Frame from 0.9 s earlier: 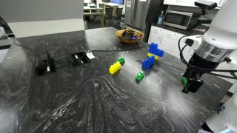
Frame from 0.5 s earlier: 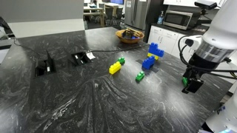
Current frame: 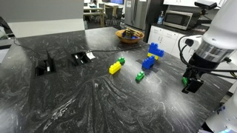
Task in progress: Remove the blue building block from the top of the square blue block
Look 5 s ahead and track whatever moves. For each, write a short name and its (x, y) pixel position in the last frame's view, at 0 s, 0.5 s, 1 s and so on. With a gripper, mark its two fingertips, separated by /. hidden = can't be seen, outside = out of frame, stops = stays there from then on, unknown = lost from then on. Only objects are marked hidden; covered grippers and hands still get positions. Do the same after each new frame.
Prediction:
gripper: (184, 77)/(184, 91) (184, 76)/(180, 88) (183, 70)/(173, 77) (184, 70)/(173, 76) (175, 69)/(162, 71) (167, 65)/(152, 63) (166, 65)/(152, 62) (165, 62)/(152, 57) (160, 61)/(149, 54) (159, 58)/(150, 51) (155, 60)/(147, 53)

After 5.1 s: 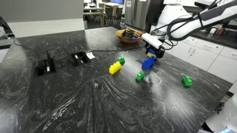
narrow blue building block: (151, 60) (151, 60) (150, 60) (150, 60) (151, 59) (152, 55) (154, 52) (155, 62) (156, 73) (157, 78) (157, 79)
gripper: (155, 61)/(147, 54) (154, 63)/(146, 57) (151, 63)/(148, 60) (151, 63)/(148, 60) (152, 62)/(149, 60) (154, 59)/(150, 56) (156, 54)/(152, 51) (156, 63)/(152, 60) (157, 76)/(152, 74) (159, 81)/(154, 79) (161, 75)/(149, 69)

